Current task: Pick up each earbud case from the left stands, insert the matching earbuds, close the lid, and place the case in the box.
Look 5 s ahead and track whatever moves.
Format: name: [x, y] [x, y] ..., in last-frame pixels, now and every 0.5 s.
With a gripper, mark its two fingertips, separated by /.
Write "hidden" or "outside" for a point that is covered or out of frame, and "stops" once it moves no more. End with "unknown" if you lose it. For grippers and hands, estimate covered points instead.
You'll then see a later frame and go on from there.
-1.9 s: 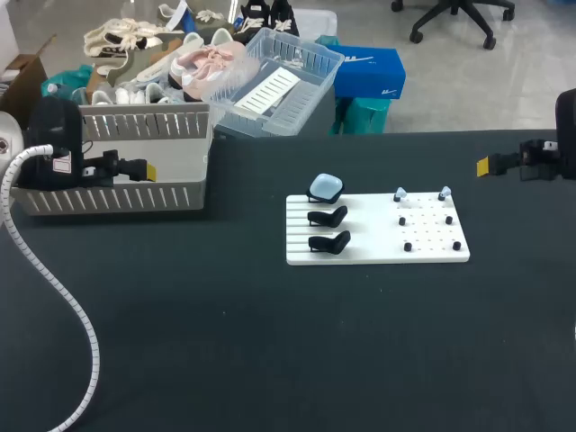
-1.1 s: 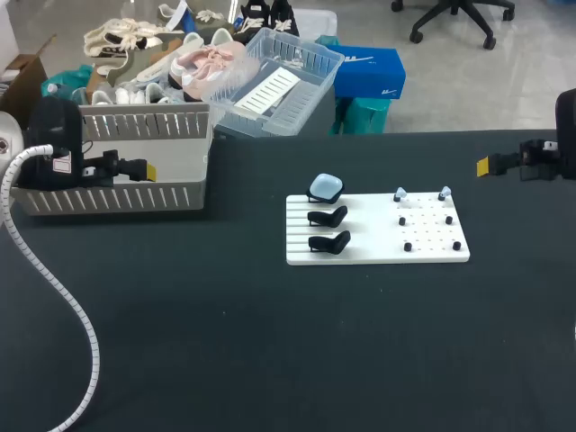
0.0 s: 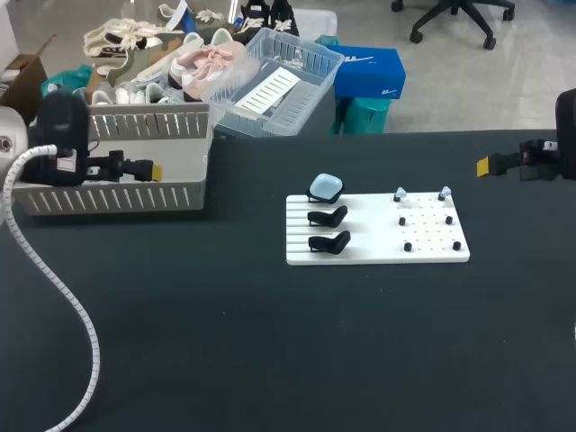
robot's left gripper: [119, 177]/[160, 176] [144, 139]/[177, 153] [194, 126]/[208, 156] [242, 138]/[241, 175] [267, 158]/[267, 188] [285, 162]/[286, 191] [297, 175]/[300, 196] [306, 177]/[309, 192] [310, 181]/[312, 196] [314, 181]/[318, 200] [318, 182]/[322, 200]

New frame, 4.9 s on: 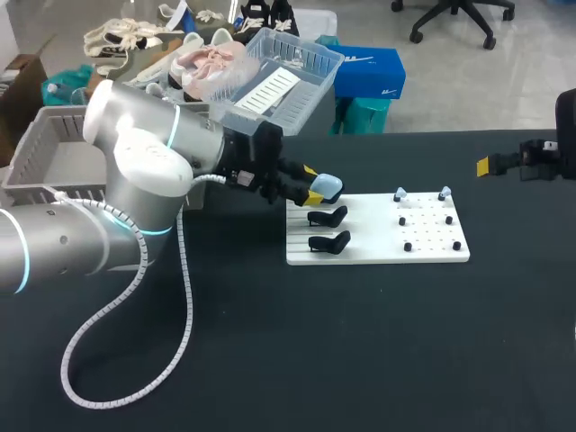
light blue earbud case: [326, 186] [326, 186] [326, 186] [325, 182] [320, 169] [314, 158] [311, 165] [311, 169] [311, 169] [333, 190] [351, 209]
robot's left gripper: [317, 182]/[321, 200] [321, 182]/[325, 198] [322, 184]/[325, 197] [321, 184]/[323, 193] [317, 170]/[318, 178] [311, 153]/[310, 163] [312, 165]/[310, 176] [310, 168]/[309, 179] [310, 168]/[309, 180] [335, 190]/[334, 201] [352, 208]/[351, 219]

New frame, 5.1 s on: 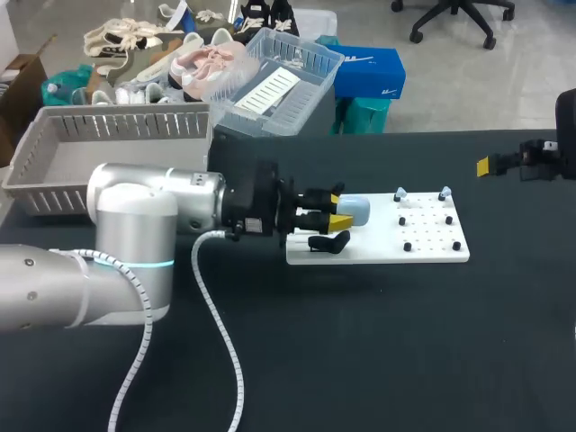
light blue earbud case: [352, 211] [363, 226] [368, 226] [367, 222] stops
robot's left gripper: [352, 210]/[352, 221] [362, 223]/[362, 236] [367, 224]/[367, 236] [366, 221]/[367, 232] stops
robot's right gripper: [481, 171]/[521, 175] [481, 171]/[521, 175] [473, 176]/[512, 175] [429, 203]/[467, 189] [403, 231]/[441, 214] [384, 241]/[421, 225] [379, 235]/[417, 220] [377, 231]/[417, 216] stops

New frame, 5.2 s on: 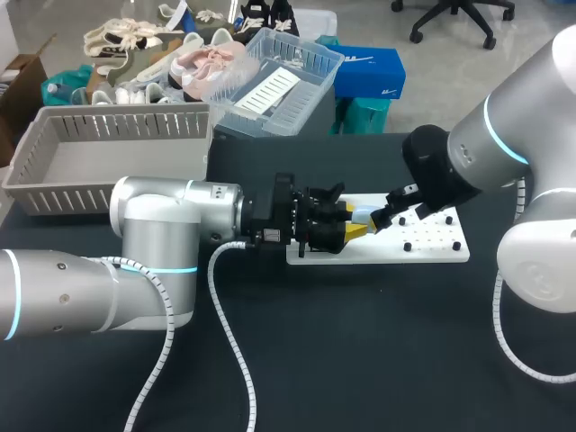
robot's right gripper: [377, 228]/[419, 214] [378, 226]/[419, 213] [377, 217]/[419, 204] [404, 194]/[447, 178] [437, 194]/[481, 172] [436, 201]/[472, 179] [444, 197]/[466, 183] [442, 199]/[461, 186] [441, 200]/[458, 187] stops

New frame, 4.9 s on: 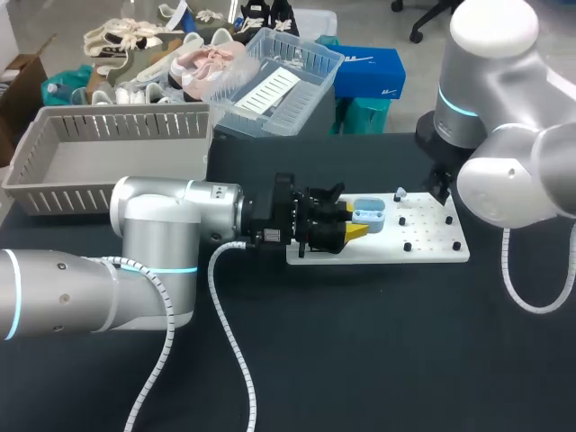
light blue earbud: [445, 193] hidden hidden hidden hidden [412, 157] [410, 161] [410, 160] hidden [413, 202] [402, 198]
robot's right gripper: [442, 200]/[458, 189] [443, 197]/[453, 190] [446, 194]/[452, 190] [448, 166]/[454, 162] [434, 145]/[440, 140] [417, 162]/[423, 156] [418, 161]/[423, 155] [418, 160]/[423, 155] [410, 168]/[418, 164] [412, 210]/[421, 206] [400, 206]/[410, 202]

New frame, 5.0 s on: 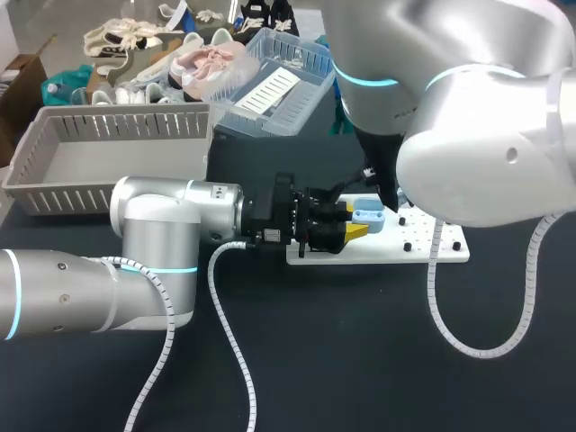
light blue earbud: [402, 198] [398, 195] [391, 191] [389, 193] [388, 190] [385, 196] [382, 201] [379, 207] stops
robot's right gripper: [400, 206]/[410, 202] [401, 194]/[411, 192] [390, 194]/[400, 193] [388, 197]/[398, 197] [387, 192]/[397, 193] [382, 198]/[392, 199] [380, 206]/[389, 207] [378, 209]/[387, 210] [379, 210]/[387, 211] [378, 213]/[387, 214] [378, 215]/[387, 216]

